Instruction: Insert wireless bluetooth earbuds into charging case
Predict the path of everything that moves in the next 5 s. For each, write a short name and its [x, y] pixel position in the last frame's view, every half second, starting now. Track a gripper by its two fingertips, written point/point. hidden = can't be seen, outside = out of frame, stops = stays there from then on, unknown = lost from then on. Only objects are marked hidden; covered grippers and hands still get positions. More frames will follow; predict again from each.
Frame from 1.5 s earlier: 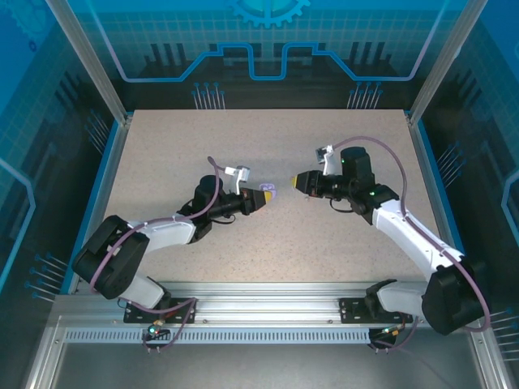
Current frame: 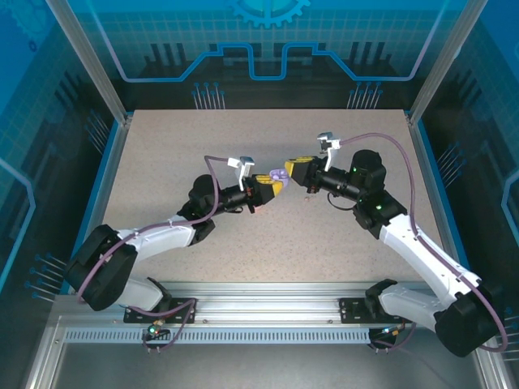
purple earbud: [285, 165] [284, 166] [283, 167] [281, 169] [282, 169] [282, 169] [283, 169] [283, 170] [284, 171] [286, 175] [289, 179]
robot's right gripper: [289, 162]/[291, 161] [287, 164]/[289, 163] [286, 165]/[288, 163] [286, 165]/[288, 164] [286, 166]/[288, 164] [286, 167]/[288, 165] [287, 168]/[289, 167] [287, 172]/[290, 170] [288, 175]/[296, 170] [295, 171]/[308, 165] [302, 173]/[314, 171]

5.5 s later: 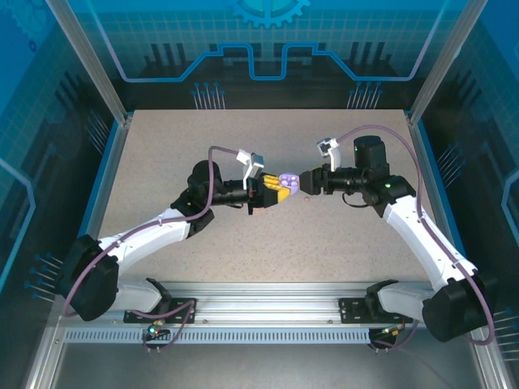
purple charging case: [289, 183] [289, 182] [271, 176] [253, 171] [235, 166] [232, 175] [229, 177] stops
robot's left gripper: [287, 182]/[288, 186] [287, 178]/[288, 180] [265, 170]/[268, 171] [243, 160]/[245, 159] [233, 164]/[235, 163] [230, 177]/[234, 176] [221, 179]/[232, 177] [210, 168]/[223, 166] [223, 192]/[233, 189] [237, 207]/[245, 203] [237, 206]/[245, 202]
robot's right gripper: [296, 179]/[305, 176] [298, 176]/[306, 172] [306, 180]/[318, 178] [308, 186]/[321, 185] [308, 189]/[320, 188] [308, 190]/[321, 189] [308, 191]/[322, 190] [305, 195]/[318, 194] [281, 195]/[293, 194] [258, 188]/[267, 187] [252, 195]/[260, 195]

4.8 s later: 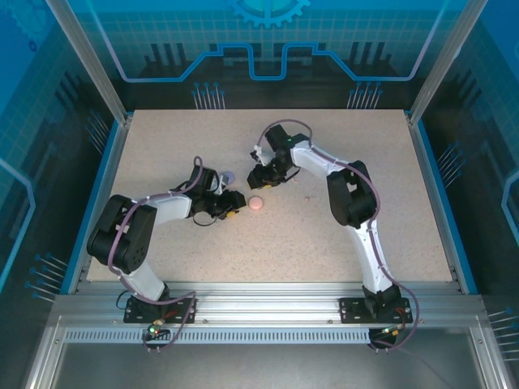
robot's left gripper: [237, 208]/[245, 203] [238, 206]/[246, 202] [242, 209]/[250, 205] [246, 208]/[254, 203] [246, 208]/[254, 202] [248, 208]/[256, 203] [250, 208]/[256, 203] [250, 208]/[259, 203] [244, 212]/[254, 207] [248, 214]/[257, 209] [251, 212]/[259, 208]
robot's right gripper: [252, 188]/[260, 188] [253, 198]/[261, 198] [258, 205]/[267, 204] [259, 200]/[267, 201] [259, 197]/[266, 197] [260, 203]/[265, 203] [263, 205]/[268, 206] [266, 205]/[274, 207] [267, 205]/[274, 207] [264, 205]/[271, 207] [264, 207]/[268, 208]

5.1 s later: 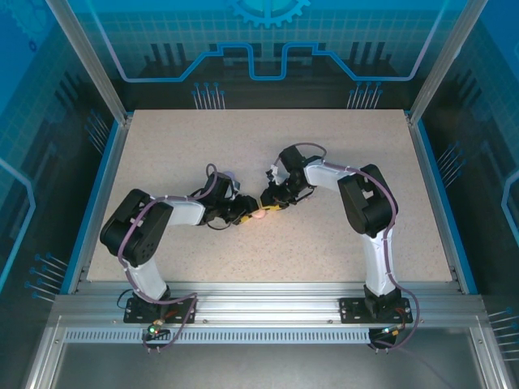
pink charging case: [258, 212] [260, 211] [268, 193] [276, 179] [282, 179] [283, 181] [283, 180] [283, 177] [280, 179] [278, 182] [278, 183]
robot's left gripper: [251, 212]/[259, 208] [256, 209]/[260, 207] [259, 194]/[262, 193] [273, 172]/[275, 175] [280, 173]/[280, 177] [280, 175]/[281, 178] [279, 173]/[281, 179] [278, 172]/[280, 180] [280, 179]/[281, 187] stops
robot's right gripper: [263, 208]/[268, 209] [265, 207]/[269, 208] [278, 184]/[286, 186] [295, 177]/[301, 174] [290, 182]/[293, 177] [285, 184]/[287, 180] [286, 182]/[287, 180] [288, 178]/[289, 177] [284, 179]/[284, 177] [283, 182]/[283, 180] [283, 184]/[283, 182]

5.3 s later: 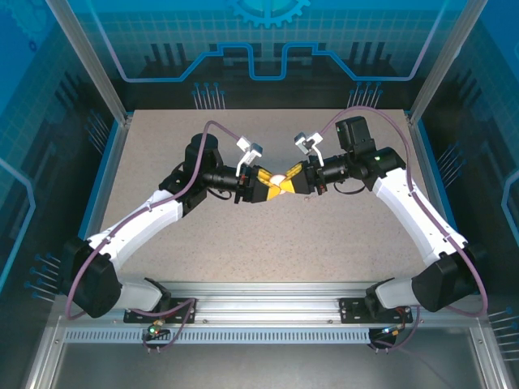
pink charging case: [277, 184] [278, 184] [278, 185] [278, 185] [277, 186] [277, 187] [278, 189] [278, 192] [275, 195] stops
robot's left gripper: [280, 182]/[281, 188] [280, 184]/[280, 189] [279, 182]/[279, 187] [279, 184]/[280, 189] [280, 184]/[280, 189] [279, 185]/[279, 191] [279, 189]/[279, 194] [278, 192]/[278, 198] [275, 194]/[276, 199] [273, 194]/[274, 198] [272, 192]/[273, 197]
robot's right gripper: [282, 185]/[283, 183] [281, 188]/[283, 183] [288, 185]/[293, 175] [286, 189]/[292, 177] [282, 189]/[288, 177] [283, 188]/[289, 176] [285, 182]/[293, 170] [298, 169]/[309, 159] [304, 177]/[317, 174] [298, 185]/[309, 182] [290, 181]/[300, 177]

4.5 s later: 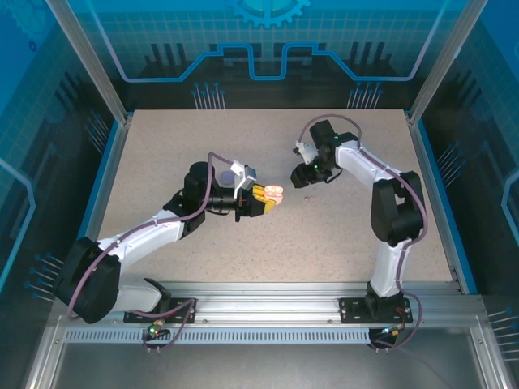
pink earbud: hidden hidden hidden [294, 180] [295, 183] [303, 195] [310, 216] [308, 223] stops
robot's right gripper: [298, 185]/[309, 182] [290, 181]/[300, 177] [290, 182]/[300, 179] [293, 181]/[299, 179] [291, 183]/[295, 182] [298, 190]/[303, 190] [311, 217]/[316, 217] [304, 220]/[310, 221] [299, 217]/[311, 218] [313, 218]/[317, 218] [314, 224]/[318, 224]

